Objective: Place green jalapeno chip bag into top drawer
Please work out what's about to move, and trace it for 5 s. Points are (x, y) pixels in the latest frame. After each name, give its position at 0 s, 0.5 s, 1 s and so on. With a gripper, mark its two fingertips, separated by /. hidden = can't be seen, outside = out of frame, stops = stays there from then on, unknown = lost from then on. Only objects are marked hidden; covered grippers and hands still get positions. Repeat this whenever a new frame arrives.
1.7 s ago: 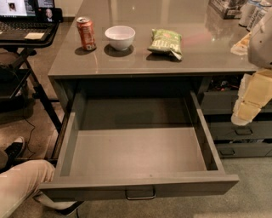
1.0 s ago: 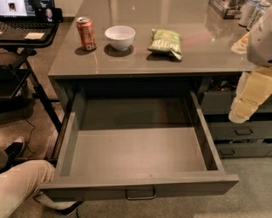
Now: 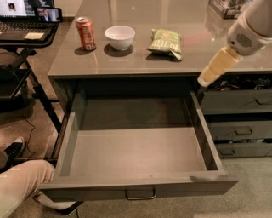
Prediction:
robot gripper with yellow fingers: (202, 83)/(232, 37) (198, 73)/(231, 35) (195, 62)/(231, 32) (185, 59)/(225, 34) (175, 55)/(220, 37) (162, 44)/(208, 34) (152, 36)/(199, 34) (145, 32)/(190, 35) (142, 37)/(186, 40) (143, 43)/(186, 47) (144, 50)/(186, 52)

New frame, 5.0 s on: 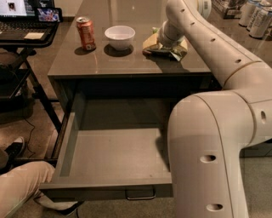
green jalapeno chip bag: (166, 43) (167, 42) (172, 39) (186, 38) (189, 49) (185, 66) (181, 72) (175, 78) (164, 99) (152, 120) (145, 133)
robot gripper with yellow fingers: (144, 50)/(186, 52) (150, 50)/(183, 50) (164, 43)/(175, 43) (176, 42)/(186, 41) (178, 55)/(187, 52) (176, 74)/(184, 69) (173, 80)/(181, 74) (168, 86)/(176, 80) (157, 107)/(165, 102) (147, 128)/(154, 123) (140, 141)/(147, 135)

